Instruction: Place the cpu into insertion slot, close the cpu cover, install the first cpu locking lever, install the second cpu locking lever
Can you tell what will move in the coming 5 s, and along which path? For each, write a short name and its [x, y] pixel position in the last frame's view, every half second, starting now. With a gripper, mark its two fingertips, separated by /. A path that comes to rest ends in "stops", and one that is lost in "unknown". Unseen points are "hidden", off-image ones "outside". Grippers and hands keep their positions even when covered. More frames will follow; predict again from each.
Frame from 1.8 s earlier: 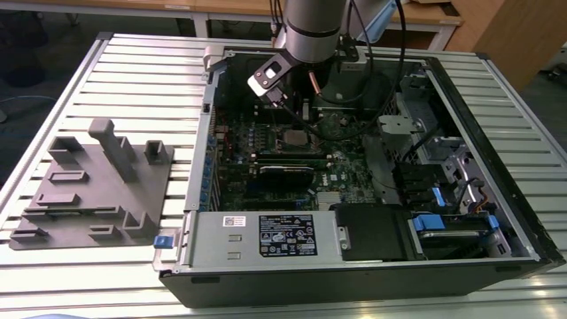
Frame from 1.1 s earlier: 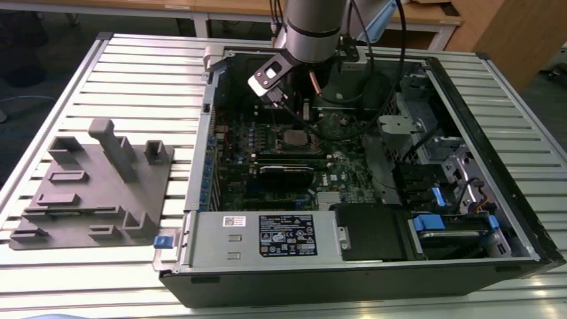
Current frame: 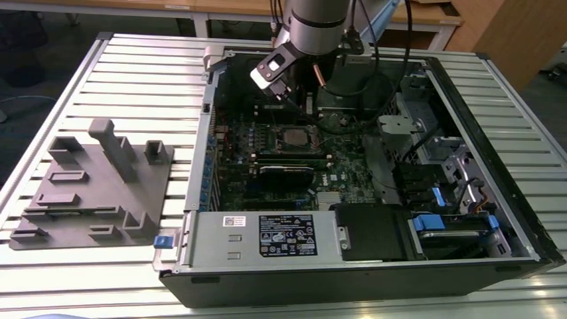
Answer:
gripper: [301, 124]/[301, 124] [301, 124]/[301, 124] [303, 124]/[303, 124] [305, 124]/[305, 124] [309, 125]/[309, 124] [311, 125]/[311, 124] stops

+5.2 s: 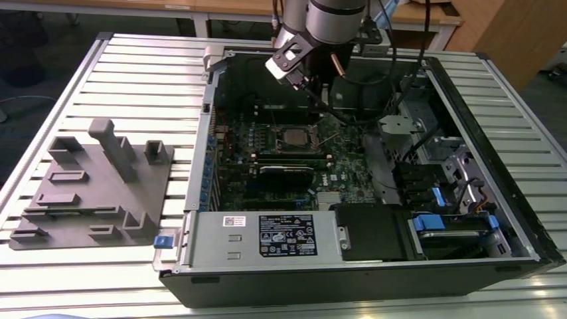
gripper: [313, 118]/[313, 118] [327, 117]/[327, 116] [329, 115]/[329, 115] [329, 114]/[329, 114] [333, 114]/[333, 114] [339, 114]/[339, 114] [344, 115]/[344, 114] [345, 115]/[345, 114] [347, 115]/[347, 114] stops

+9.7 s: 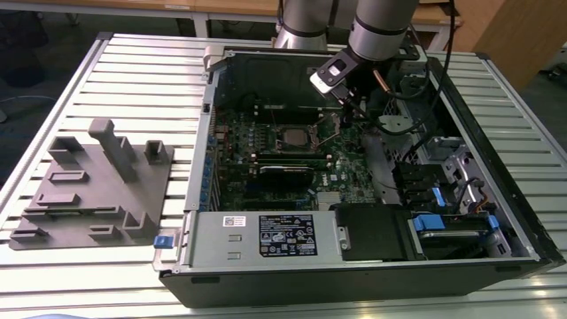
metal CPU socket cover: [327, 129] [327, 129] [327, 129] [326, 129] [325, 128] [322, 127] [320, 126] [316, 125] [310, 128] [299, 135] [297, 136]
gripper: [345, 127]/[345, 127] [345, 127]/[345, 127] [345, 127]/[345, 127] [344, 127]/[344, 127] [341, 127]/[341, 127] [336, 127]/[336, 127] [331, 127]/[331, 127] [326, 127]/[326, 126] [321, 126]/[321, 126] stops

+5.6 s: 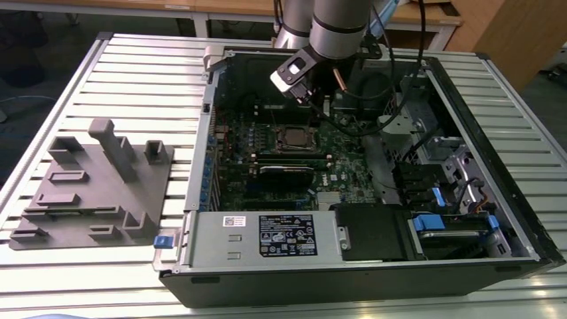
gripper: [315, 126]/[315, 126] [314, 127]/[314, 126] [311, 127]/[311, 127] [306, 128]/[306, 128] [301, 130]/[301, 130] stops

